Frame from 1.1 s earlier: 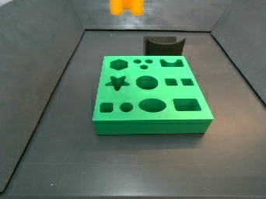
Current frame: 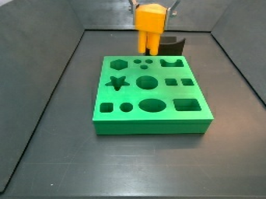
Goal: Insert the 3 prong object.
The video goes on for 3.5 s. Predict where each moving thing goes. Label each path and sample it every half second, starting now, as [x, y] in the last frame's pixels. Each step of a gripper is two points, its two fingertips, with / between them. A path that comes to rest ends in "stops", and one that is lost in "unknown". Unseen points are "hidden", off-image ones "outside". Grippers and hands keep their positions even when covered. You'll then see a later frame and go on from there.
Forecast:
orange three-prong peg: [150, 26] [147, 34] [145, 40] [143, 41] [142, 42] [143, 45] [142, 49] [141, 57]
gripper: [158, 26]/[143, 24] [155, 35]/[142, 32] [152, 42]/[139, 38] [150, 42]/[140, 37] [146, 43]/[138, 38] [146, 44]/[138, 38] [144, 50]/[137, 44] [145, 58]/[138, 52]

